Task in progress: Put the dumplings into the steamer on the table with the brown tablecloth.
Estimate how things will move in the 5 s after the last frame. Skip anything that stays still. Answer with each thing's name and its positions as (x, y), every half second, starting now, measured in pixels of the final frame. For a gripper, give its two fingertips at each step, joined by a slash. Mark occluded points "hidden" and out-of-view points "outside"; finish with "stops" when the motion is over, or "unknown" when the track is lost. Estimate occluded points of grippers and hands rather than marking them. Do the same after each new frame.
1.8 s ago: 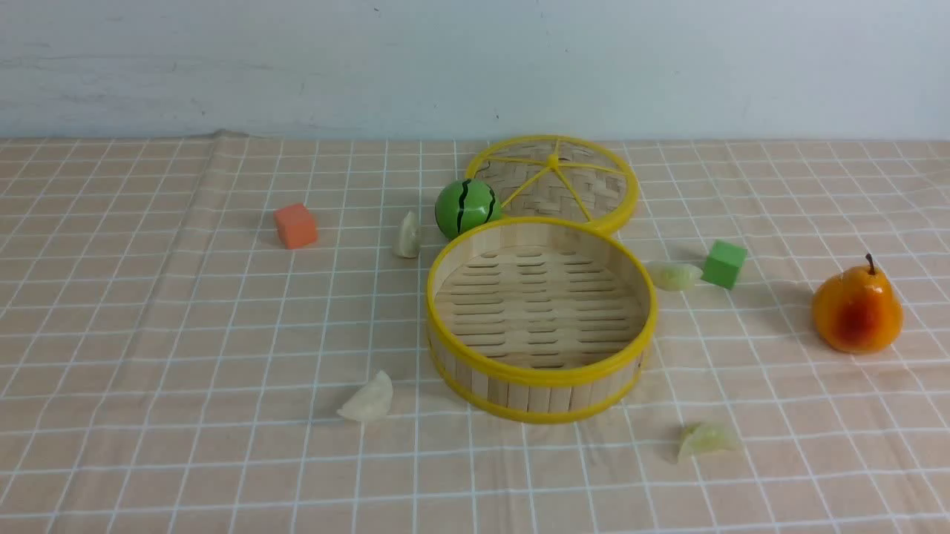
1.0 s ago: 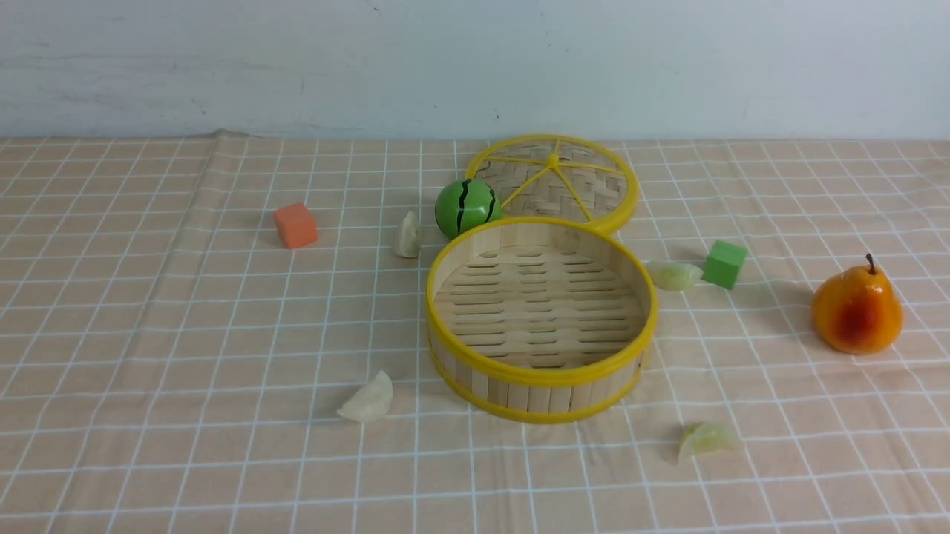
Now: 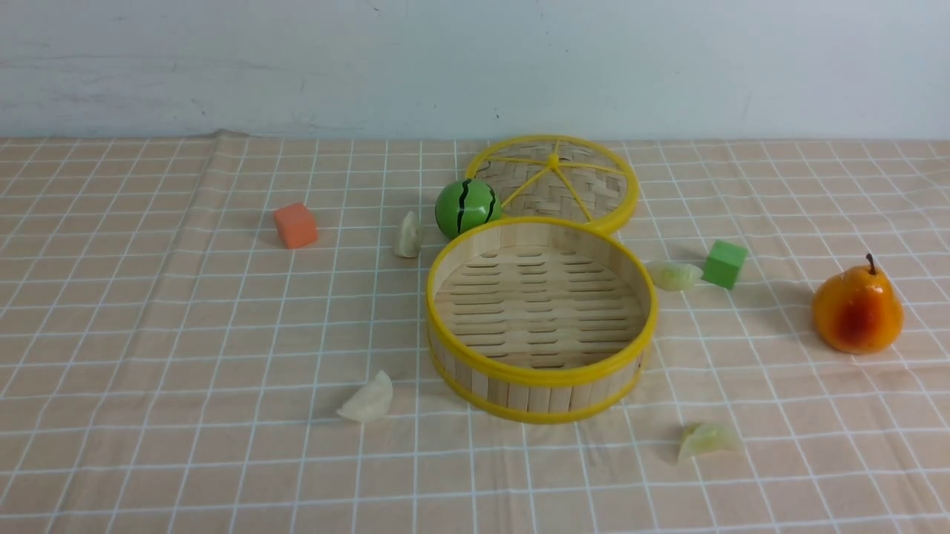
white dumpling: (407, 234) (407, 234) (407, 234) (407, 234) (407, 234) (407, 234) (407, 234) (407, 234) (407, 234) hidden (371, 172)
robot's left gripper: outside outside outside outside outside outside (212, 387)/(212, 387) (422, 205)/(422, 205) (413, 182)/(450, 186) (412, 216)/(448, 220) (389, 196)/(412, 198)
robot's right gripper: outside outside outside outside outside outside (812, 415)/(814, 415) (710, 456)/(711, 455) (709, 448)/(710, 447) stops

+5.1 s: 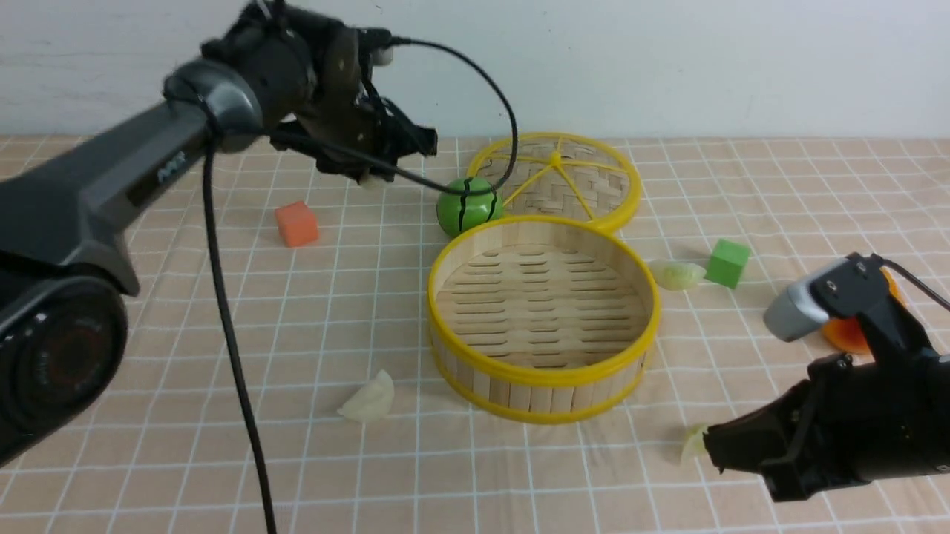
white dumpling: (371, 172) (445, 239) (486, 274) (488, 278) (488, 279) (488, 279) (488, 279) hidden hidden (488, 279) (488, 279)
white dumpling: (367, 398) (367, 398) (367, 398) (367, 398) hidden hidden (396, 350) (491, 333) stops
robot's left gripper: (389, 156)/(414, 155) (516, 241)/(541, 242) (492, 260)/(537, 262) (396, 104)/(439, 111) (383, 363)/(415, 377) (392, 392)/(418, 401) (414, 306)/(443, 310) (510, 308)/(536, 310) (490, 299)/(535, 308) (282, 4)/(282, 4) (139, 399)/(139, 399)
robot's right gripper: (704, 450)/(707, 447) (688, 453)/(691, 451) (685, 459)/(689, 456) (684, 463)/(687, 461) (681, 468)/(685, 465) (682, 460)/(687, 457) (682, 460)/(687, 456) (682, 451)/(689, 447) (679, 458)/(688, 453) (668, 441)/(677, 437) (722, 317)/(737, 310)

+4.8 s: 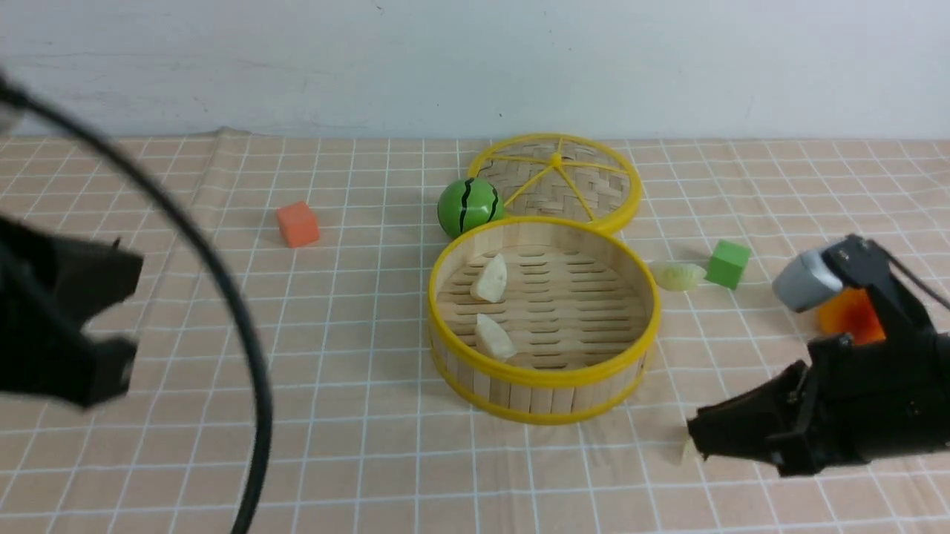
pale green dumpling: (678, 276) (678, 276) (680, 276) (689, 270) (657, 247) (579, 262) (565, 277) stops
pale green dumpling: (708, 441) (708, 441) (708, 441) (708, 441) (708, 441) (708, 441) (708, 441) (708, 441) hidden hidden (627, 328)
robot's left gripper: (149, 241)/(149, 241) (188, 439)/(188, 439) (190, 429)/(190, 429) (207, 434)/(207, 434) (207, 434)/(208, 434) (207, 434)/(209, 435) (203, 438)/(206, 440) (200, 442)/(205, 444) (204, 454)/(211, 457) stops
robot's right gripper: (685, 440)/(695, 433) (699, 240)/(725, 229) (678, 268)/(702, 256) (657, 288)/(677, 280) (637, 221)/(653, 219) (539, 276)/(555, 270) (582, 203)/(629, 192) (677, 401)/(701, 373) (671, 447)/(691, 415) (680, 447)/(693, 425) (564, 269)/(586, 255)

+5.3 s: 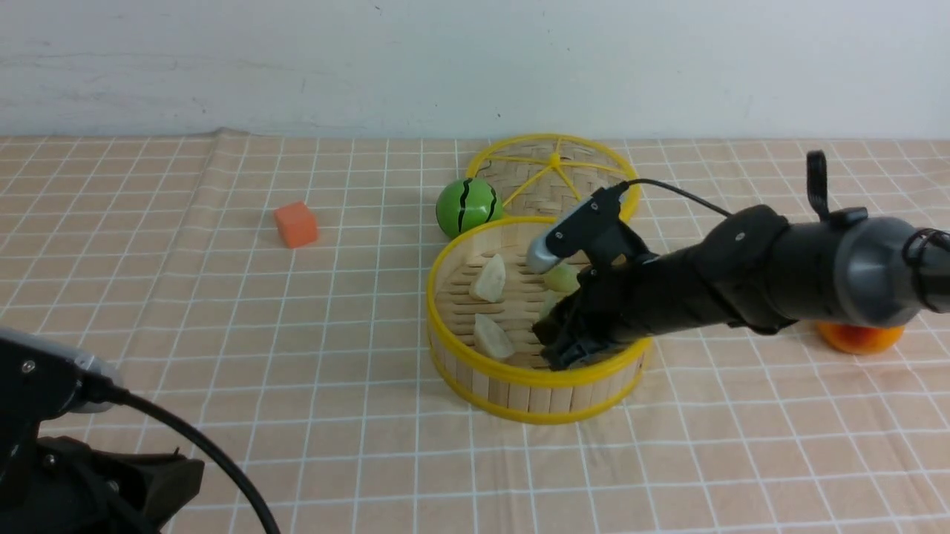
robot's left gripper: (204, 455)/(215, 458) (203, 455)/(215, 458) (202, 455)/(216, 459) (201, 455)/(217, 459) (200, 454)/(218, 460) (199, 455)/(219, 461) (198, 457)/(218, 463) (196, 458)/(218, 465) (191, 461)/(214, 468) outside/(18, 480) outside
robot's right gripper: (538, 337)/(557, 320) (516, 263)/(564, 232) (721, 277)/(727, 261) outside outside outside outside outside stops

